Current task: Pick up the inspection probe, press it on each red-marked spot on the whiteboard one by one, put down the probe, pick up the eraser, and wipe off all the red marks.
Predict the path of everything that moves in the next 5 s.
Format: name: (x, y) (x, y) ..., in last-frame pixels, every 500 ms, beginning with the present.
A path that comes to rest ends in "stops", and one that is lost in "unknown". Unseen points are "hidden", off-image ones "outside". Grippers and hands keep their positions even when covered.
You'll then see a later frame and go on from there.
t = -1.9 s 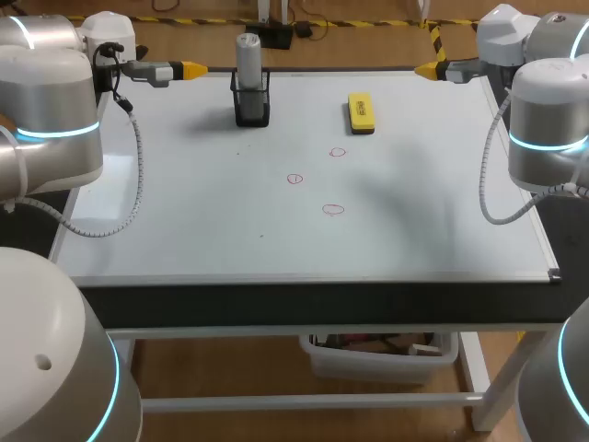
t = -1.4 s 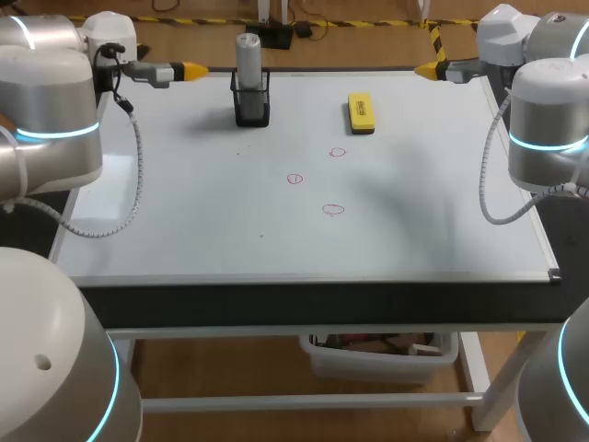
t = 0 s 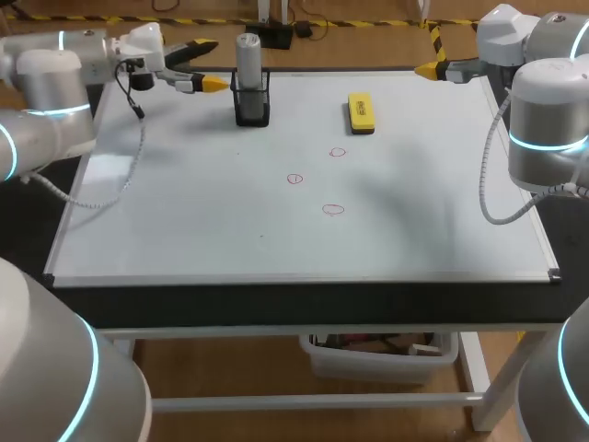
grey cylindrical inspection probe: (249, 77) (249, 77) (249, 77) (249, 77) (250, 77) (251, 72) (251, 62) (244, 41) (217, 41) (179, 61) (150, 82)
robot's left gripper: (222, 61) (242, 58) (257, 59) (265, 59) (267, 58) (264, 58) (264, 41) (258, 15) (230, 14) (190, 40) (160, 59)

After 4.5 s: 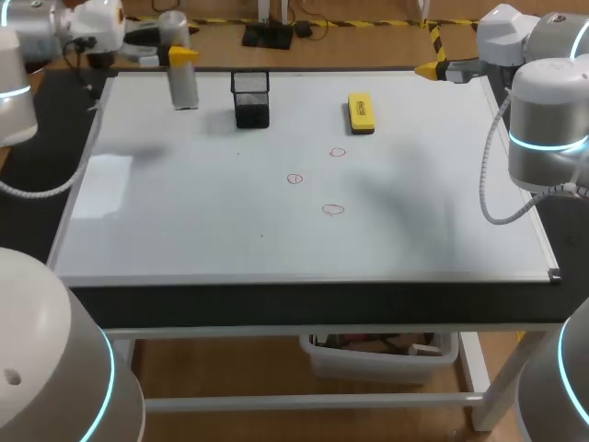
grey cylindrical inspection probe: (179, 61) (150, 82) (144, 87) stops
robot's left gripper: (190, 40) (160, 59) (153, 62) stops
robot's right gripper: (446, 49) (446, 49) (446, 49) (430, 53) (401, 49) (385, 56) (382, 55) (370, 67) (365, 82) (361, 96) (359, 107)

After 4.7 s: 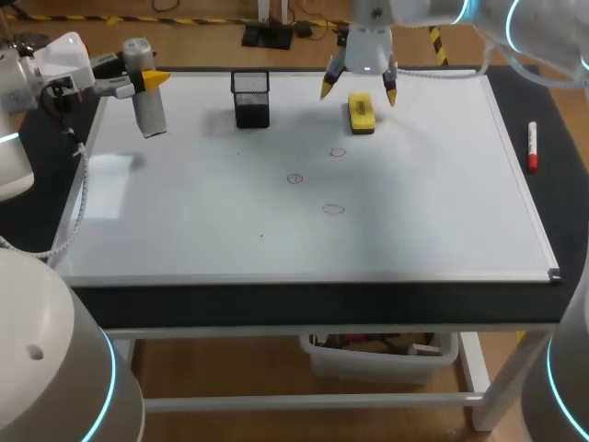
grey cylindrical inspection probe: (144, 87) (144, 87) (144, 87) (144, 87) (144, 87) (144, 87) (144, 87) (144, 87) (172, 98) (212, 112) (267, 129)
yellow whiteboard eraser: (361, 113) (361, 113) (361, 113) (369, 109) (391, 108) (423, 116) (452, 124) (461, 126) stops
robot's left gripper: (154, 63) (154, 63) (154, 63) (154, 63) (154, 63) (154, 63) (154, 63) (154, 63) (166, 67) (226, 93) (285, 108)
robot's right gripper: (358, 101) (361, 109) (363, 113) (366, 107) (394, 106) (427, 116) (456, 125) (465, 127) stops

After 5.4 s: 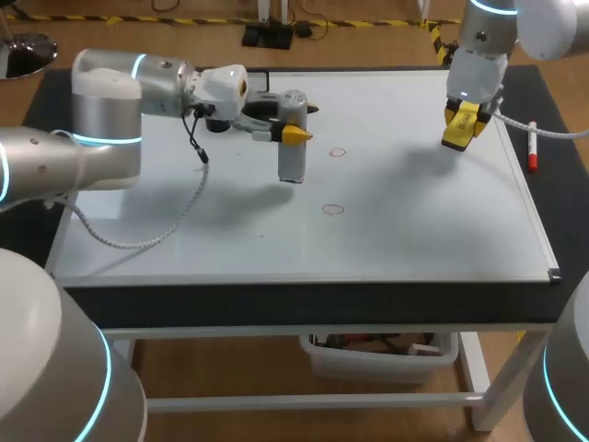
grey cylindrical inspection probe: (292, 136) (291, 139) (291, 141) (289, 139) (279, 133) (237, 110) (195, 88) (167, 75) (158, 77) stops
yellow whiteboard eraser: (462, 126) (462, 126) (462, 126) (462, 126) (462, 126) (462, 126) (462, 126) (462, 126) (462, 126) (422, 122) (366, 123)
robot's left gripper: (307, 119) (308, 122) (306, 124) (304, 126) (299, 118) (259, 95) (203, 67) (175, 52) (167, 57) stops
robot's right gripper: (465, 127) (465, 127) (465, 127) (465, 127) (465, 127) (465, 127) (465, 127) (465, 127) (465, 127) (439, 119) (362, 118)

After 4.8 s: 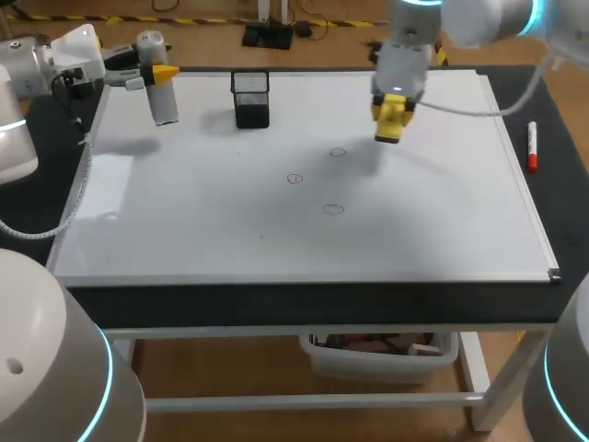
yellow whiteboard eraser: (391, 119) (328, 129) (296, 150) (283, 166) (282, 175) (289, 178) (301, 178) (311, 175) (341, 147) (397, 137) (423, 138)
robot's right gripper: (393, 119) (325, 126) (295, 146) (282, 163) (280, 172) (283, 175) (299, 176) (315, 172) (339, 143) (403, 135) (448, 142)

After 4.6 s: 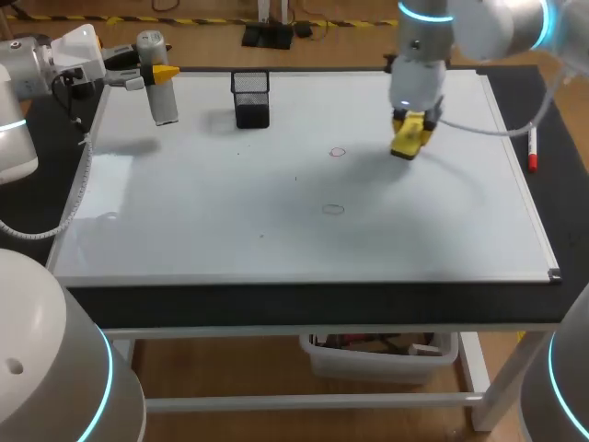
grey cylindrical inspection probe: (157, 78) (157, 78) (157, 78) (157, 78) (204, 99) (250, 119) (292, 120) (321, 115) (333, 112) stops
yellow whiteboard eraser: (410, 136) (427, 138) (444, 141) (461, 143) stops
robot's left gripper: (167, 57) (167, 57) (167, 57) (167, 57) (205, 84) (265, 103) (307, 100) (340, 97) (346, 94) stops
robot's right gripper: (413, 136) (453, 143) (464, 143) stops

